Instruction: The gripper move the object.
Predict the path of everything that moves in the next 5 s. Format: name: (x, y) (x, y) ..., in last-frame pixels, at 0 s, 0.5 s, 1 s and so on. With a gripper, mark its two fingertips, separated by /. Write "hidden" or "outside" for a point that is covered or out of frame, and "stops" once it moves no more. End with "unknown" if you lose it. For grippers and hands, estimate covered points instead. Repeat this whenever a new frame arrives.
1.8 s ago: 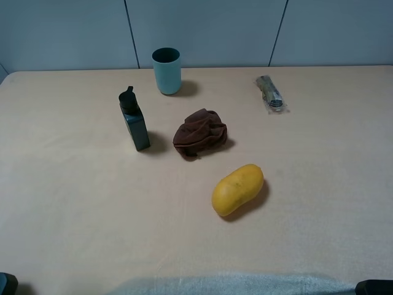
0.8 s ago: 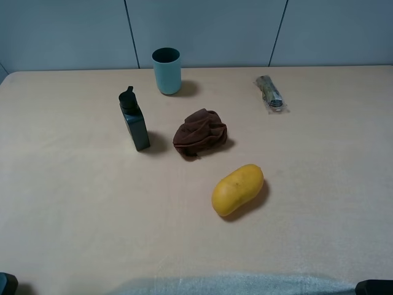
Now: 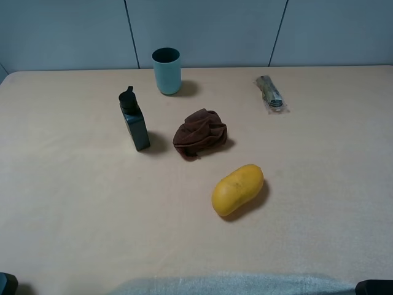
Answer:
black robot gripper: outside outside (365, 136)/(392, 89) (335, 157)/(368, 108) (295, 178)/(309, 126) (270, 200)/(266, 148) (263, 204)/(251, 156) (256, 204)/(241, 159) (248, 216)/(230, 170) (246, 212)/(231, 172) (242, 205)/(232, 175)

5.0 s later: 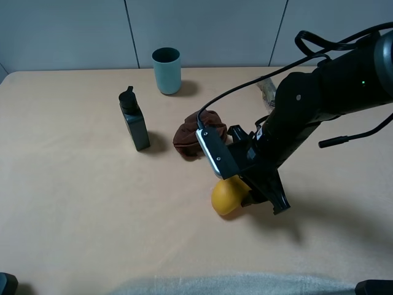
yellow mango: (236, 188) (237, 187) (237, 186) (238, 175) (241, 152) (243, 124) (253, 101) (277, 84) (304, 70) (322, 61) (324, 63)
black robot gripper: (242, 205)/(232, 175) (242, 204)/(232, 175) (243, 204)/(232, 173) (245, 194)/(234, 161) (246, 171)/(239, 140) (244, 142)/(246, 115) (245, 116)/(262, 94) (263, 95)/(290, 78) (288, 76)/(320, 65) (305, 66)/(338, 59) (307, 67)/(339, 61)

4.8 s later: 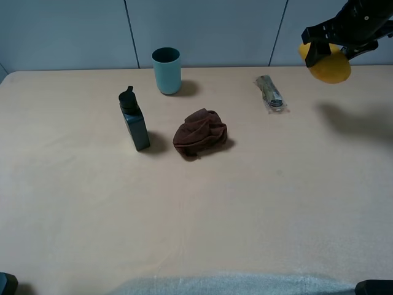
yellow mango: (325, 62) (322, 64) (313, 75) (310, 87) (309, 89) (307, 88) stops
black robot gripper: (308, 66)/(341, 60) (306, 67)/(337, 62) (298, 78)/(327, 73) (295, 90)/(324, 84) (295, 92)/(324, 86) (291, 91)/(327, 84) (290, 89)/(328, 81) (304, 71)/(347, 65) (319, 62)/(368, 58) outside outside

